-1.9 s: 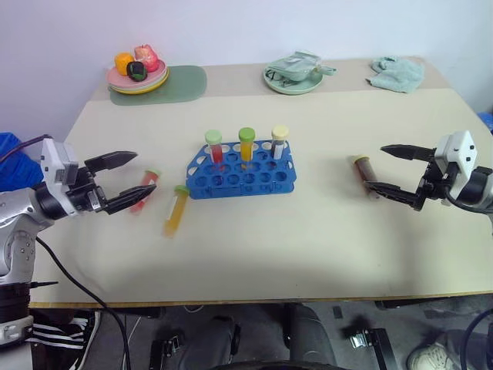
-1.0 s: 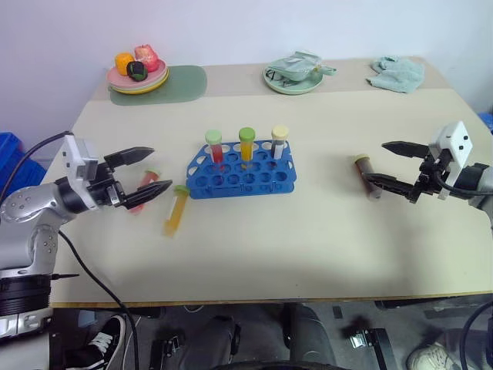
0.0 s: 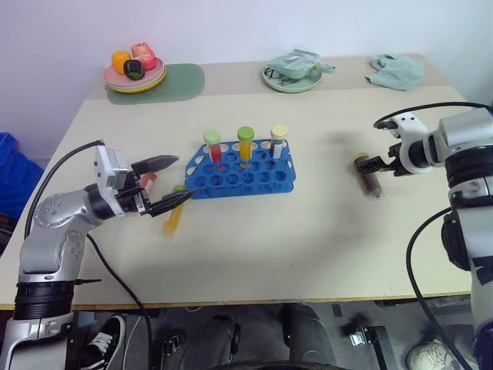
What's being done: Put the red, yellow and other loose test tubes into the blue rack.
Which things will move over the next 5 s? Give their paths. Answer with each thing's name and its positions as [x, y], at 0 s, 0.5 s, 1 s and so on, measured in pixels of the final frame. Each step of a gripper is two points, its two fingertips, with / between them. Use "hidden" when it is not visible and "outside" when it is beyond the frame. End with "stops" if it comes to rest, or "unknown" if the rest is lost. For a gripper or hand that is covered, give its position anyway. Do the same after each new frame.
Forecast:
brown test tube with cream cap: [367, 175] [363, 174] [361, 172] [351, 126] [287, 129] [263, 143] [265, 150] [267, 155] [261, 158] [262, 166] [267, 167]
yellow test tube with green cap: [174, 210] [171, 212] [169, 212] [171, 212] [169, 213] [163, 217] [160, 218] [158, 220] [158, 220] [158, 220] [162, 218]
red test tube with pale green cap: [143, 191] [138, 193] [136, 193] [138, 193] [136, 194] [129, 199] [126, 201] [124, 202] [123, 202] [124, 202] [128, 199]
left gripper: [180, 158]/[196, 190] [176, 167]/[194, 200] [173, 167]/[193, 199] [168, 149]/[187, 181] [165, 145]/[183, 177] [166, 165]/[180, 198] [164, 165]/[178, 198] [162, 169]/[175, 200] [167, 164]/[182, 195] [165, 164]/[181, 195] [151, 169]/[172, 197]
right gripper: [362, 164]/[357, 170] [359, 163]/[348, 173] [358, 160]/[352, 173] [348, 125]/[341, 129] [293, 127]/[274, 133] [270, 140]/[252, 146] [273, 146]/[254, 152] [274, 150]/[256, 157] [268, 154]/[251, 160] [276, 146]/[251, 164] [320, 136]/[300, 168]

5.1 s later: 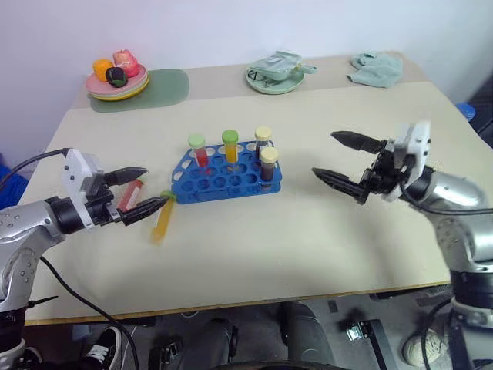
brown test tube with cream cap: [268, 166] [270, 167] [272, 167] [271, 167] [273, 167] [273, 167] [272, 167] [274, 167] stops
yellow test tube with green cap: [163, 217] [164, 217] [166, 216] [166, 216] [167, 215] [166, 214] [157, 199] [158, 154] [202, 133] [244, 149] [249, 159]
red test tube with pale green cap: [129, 199] [131, 198] [132, 198] [132, 197] [132, 197] hidden hidden hidden hidden [140, 193] [140, 193]
left gripper: [148, 170]/[169, 197] [150, 177]/[165, 195] [161, 187]/[164, 195] [170, 202]/[163, 202] [177, 217]/[165, 210] [177, 218]/[165, 208] [165, 203]/[157, 200] [160, 159]/[161, 160] [194, 136]/[212, 143] [237, 149]/[250, 159] [242, 158]/[256, 168]
right gripper: [330, 134]/[312, 169] [314, 142]/[304, 184] [301, 153]/[298, 198] [291, 160]/[293, 206] [288, 162]/[289, 208] [290, 164]/[290, 209] [291, 163]/[291, 208] [300, 157]/[295, 200] [317, 151]/[307, 192] [332, 150]/[320, 190] [340, 148]/[326, 188]

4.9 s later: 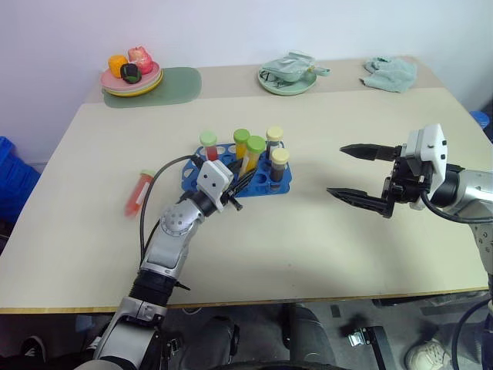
brown test tube with cream cap: [278, 167] [278, 167] [278, 167] [278, 167] [278, 167] [277, 167] [277, 167] [274, 167] [271, 167] stops
yellow test tube with green cap: [250, 160] [245, 157] [245, 159] [245, 161] [245, 166] [244, 170] [244, 171] [240, 171] [237, 172] stops
red test tube with pale green cap: [140, 193] [140, 193] [140, 193] [140, 193] [139, 193] [139, 193] [138, 194] [133, 197] [131, 198] [128, 200] [128, 175]
left gripper: [243, 159]/[257, 169] [238, 156]/[254, 163] [238, 159]/[255, 165] [233, 158]/[252, 166] [219, 153]/[244, 167] [206, 148]/[236, 169] [167, 163]/[174, 172] [143, 185]/[134, 186] [140, 193]/[128, 190] [138, 200]/[123, 195] [139, 178]/[126, 174]
right gripper: [340, 149]/[326, 189] [340, 146]/[326, 187] [340, 145]/[326, 185] [340, 144]/[326, 185] [338, 142]/[324, 183] [336, 141]/[322, 182] [327, 147]/[320, 189] [319, 151]/[318, 194] [318, 151]/[316, 193] [317, 151]/[313, 193] [316, 150]/[312, 191]

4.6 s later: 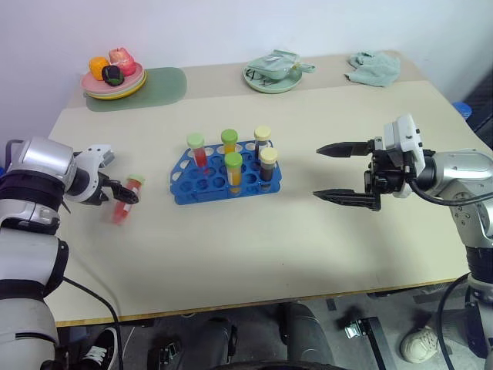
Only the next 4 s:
red test tube with pale green cap: [128, 200] [129, 169] [129, 138] [170, 129] [203, 153] [210, 162] [205, 166] [203, 174] [203, 174]
left gripper: [138, 201]/[123, 195] [139, 172]/[127, 169] [139, 143]/[130, 143] [166, 131]/[181, 136] [194, 153]/[213, 160] [200, 161]/[220, 168] [197, 167]/[216, 171] [181, 158]/[211, 179] [135, 152]/[160, 183]
right gripper: [316, 151]/[313, 193] [316, 150]/[312, 191] [317, 148]/[312, 189] [319, 149]/[313, 188] [325, 148]/[319, 187] [327, 147]/[320, 187] [327, 143]/[320, 184] [329, 140]/[322, 181] [336, 160]/[332, 199]

